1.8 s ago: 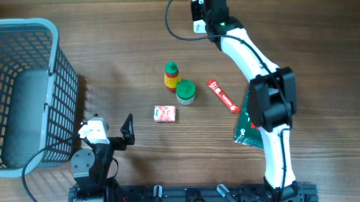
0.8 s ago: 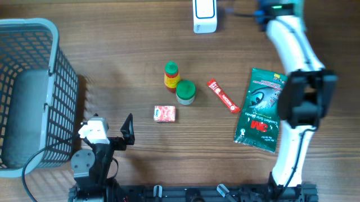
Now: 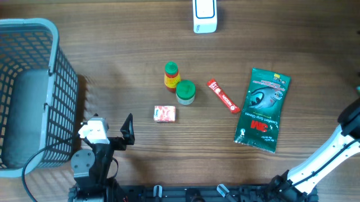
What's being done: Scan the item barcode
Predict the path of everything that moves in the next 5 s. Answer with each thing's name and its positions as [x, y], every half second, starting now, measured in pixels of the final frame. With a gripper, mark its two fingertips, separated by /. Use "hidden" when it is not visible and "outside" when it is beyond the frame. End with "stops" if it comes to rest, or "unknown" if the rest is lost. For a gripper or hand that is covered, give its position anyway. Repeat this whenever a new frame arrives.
green 3M gloves packet: [262, 110] [262, 110] [262, 110] [262, 110] [262, 110] [262, 110] [260, 109] [244, 109] [220, 103] [210, 101] [224, 99]
red Nescafe sachet: [223, 96] [223, 96] [223, 96] [223, 96] [223, 96] [223, 96] [223, 96] [220, 96] [215, 97] stops
robot's right gripper: outside outside [247, 56]/[272, 72] [203, 86]/[230, 93] [214, 99]/[238, 107] [229, 91]/[253, 101] [239, 93]/[262, 104] [245, 100]/[246, 100] [215, 97]/[215, 97] [202, 98]/[202, 98] [226, 99]/[227, 99]

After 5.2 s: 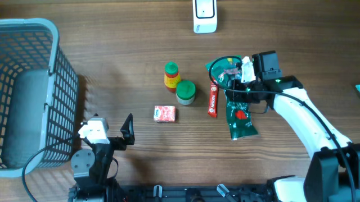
green 3M gloves packet: [233, 98] [234, 108] [235, 112] [235, 112] [236, 111] [223, 110] [201, 110] [182, 114] [174, 114] [170, 114] [181, 120]
red Nescafe sachet: [214, 97] [214, 97] hidden hidden hidden hidden [200, 102] stops
robot's right gripper: [228, 93]/[228, 93] [215, 106]/[224, 105] [217, 106]/[243, 102] [213, 117]/[239, 110] [219, 121]/[243, 114] [229, 115]/[229, 115] [198, 118]/[198, 118] [183, 119]/[183, 119] [183, 122]/[183, 122] [184, 125]/[184, 125] [189, 132]/[189, 132]

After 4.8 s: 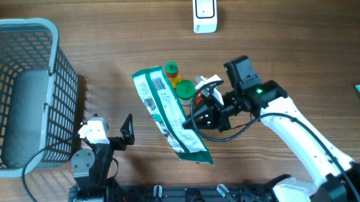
green 3M gloves packet: [172, 115] [195, 127] [238, 94] [233, 68] [225, 51] [217, 34] [221, 35] [239, 43] [293, 61] [348, 79] [343, 79]
robot's right gripper: [185, 126]/[184, 126] [203, 135]/[203, 135] [233, 100]/[233, 100] [227, 73]/[227, 73] [223, 41]/[223, 41] [213, 34]/[213, 34] [212, 35]/[212, 35] [228, 47]/[228, 47] [311, 53]/[311, 53] [343, 65]/[348, 69] [317, 22]/[340, 41]

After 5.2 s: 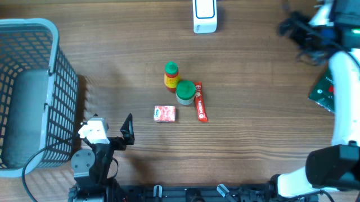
red sauce bottle with yellow label and green cap: [172, 77] [172, 77] [172, 77] [172, 77] [173, 74] [185, 66] [223, 78] [233, 92] [235, 93] stops
robot's right gripper: [275, 28]/[298, 45] [196, 58]/[221, 63] [154, 64]/[181, 54] [161, 70]/[177, 65] [165, 69]/[175, 65] [181, 59]/[194, 54] [227, 64]/[240, 68] [242, 82]/[248, 92] [232, 75]/[250, 97] [222, 71]/[254, 65] [229, 72]/[256, 62]

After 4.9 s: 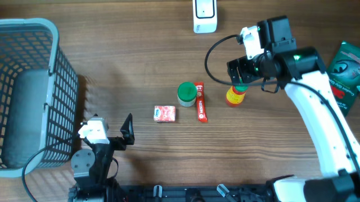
red sauce bottle with yellow label and green cap: [237, 93] [237, 93] [237, 93] [238, 93] [247, 87] [250, 95] [248, 94] [246, 93] stops
robot's right gripper: [229, 71]/[257, 61] [227, 86]/[248, 79] [230, 88]/[245, 84] [236, 89]/[245, 89] [246, 80]/[256, 85] [249, 84]/[255, 97] [246, 80]/[252, 95] [250, 58]/[271, 83] [245, 68]/[274, 84] [230, 79]/[257, 94] [236, 80]/[262, 97]

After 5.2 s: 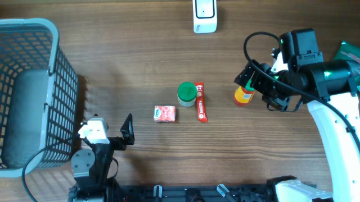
red sauce bottle with yellow label and green cap: [245, 92] [245, 92] [245, 92] [245, 92] [245, 92] [245, 92] [245, 92] [244, 92] [238, 90] [230, 71] [221, 53]
robot's right gripper: [236, 80]/[262, 97] [239, 72]/[263, 91] [238, 63]/[261, 84] [238, 66]/[261, 86] [237, 65]/[265, 74] [236, 69]/[264, 75] [236, 85]/[259, 89] [242, 87]/[253, 90] [234, 84]/[246, 88] [239, 75]/[252, 78] [229, 53]/[239, 50]

